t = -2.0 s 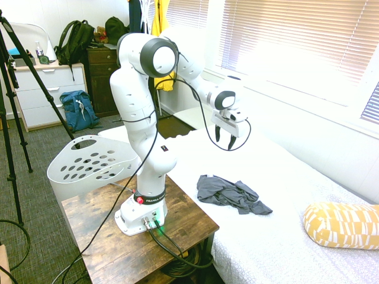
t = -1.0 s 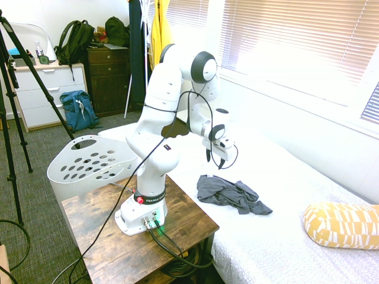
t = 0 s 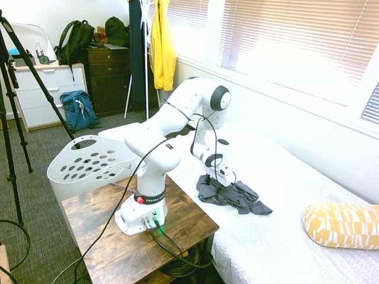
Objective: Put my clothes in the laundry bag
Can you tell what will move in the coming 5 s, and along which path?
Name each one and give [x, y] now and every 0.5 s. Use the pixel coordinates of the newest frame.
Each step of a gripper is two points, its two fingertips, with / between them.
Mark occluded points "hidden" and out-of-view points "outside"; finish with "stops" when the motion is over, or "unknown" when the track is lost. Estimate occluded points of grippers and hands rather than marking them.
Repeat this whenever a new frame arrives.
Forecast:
gray shirt: [231, 195] [231, 195] [231, 192] [232, 188] [232, 185] [218, 167] [167, 151] [121, 142] hidden hidden hidden
gripper: [180, 165]/[173, 159] [179, 163]/[175, 159] [178, 161]/[177, 159] [179, 158]/[179, 158] [184, 136]/[184, 136] [175, 104]/[175, 104] [117, 69]/[117, 69] [52, 72]/[52, 72] [51, 82]/[51, 82] [54, 83]/[50, 82] [75, 84]/[67, 83]

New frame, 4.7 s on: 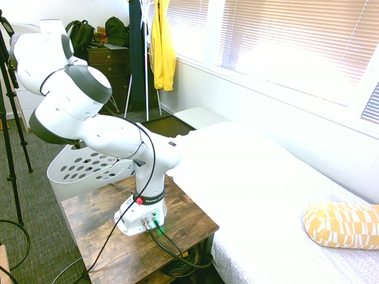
gripper: [58, 83]/[52, 82] [94, 89]/[84, 87] [119, 105]/[111, 101] [118, 123]/[112, 118] [120, 133]/[116, 127] [115, 134]/[110, 129] [116, 142]/[112, 136] [116, 140]/[112, 134] [118, 139]/[114, 133] [117, 138]/[114, 134] [116, 136]/[116, 135]

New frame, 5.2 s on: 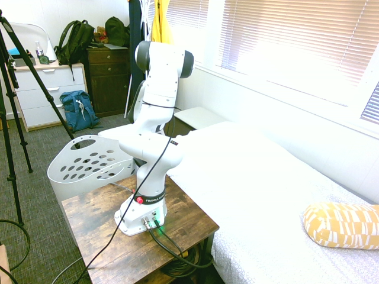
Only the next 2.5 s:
gripper: [118, 133]/[118, 132] [117, 115]/[117, 115] [64, 92]/[64, 92] [59, 103]/[59, 103] [65, 102]/[63, 101] [106, 101]/[103, 98]

